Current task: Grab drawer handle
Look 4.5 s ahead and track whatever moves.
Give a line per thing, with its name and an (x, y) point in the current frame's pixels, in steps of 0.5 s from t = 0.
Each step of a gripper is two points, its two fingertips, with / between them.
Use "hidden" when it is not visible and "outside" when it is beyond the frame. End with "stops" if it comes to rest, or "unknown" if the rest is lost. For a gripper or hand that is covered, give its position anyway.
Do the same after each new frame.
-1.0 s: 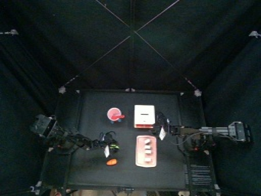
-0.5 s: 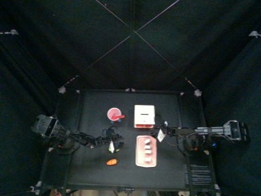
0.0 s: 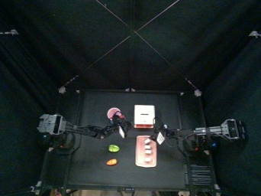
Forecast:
robot's left gripper: (131, 122)/(134, 126) (138, 114)/(141, 116) (140, 112)/(142, 116) (144, 114)/(145, 118) (143, 110)/(145, 114) stops
robot's right gripper: (149, 138)/(152, 132) (148, 135)/(152, 131) (149, 131)/(153, 128) (153, 131)/(157, 128) (151, 132)/(155, 129) (154, 130)/(159, 126) (149, 132)/(155, 128) (145, 131)/(152, 128) (141, 131)/(148, 129) (139, 131)/(146, 128)

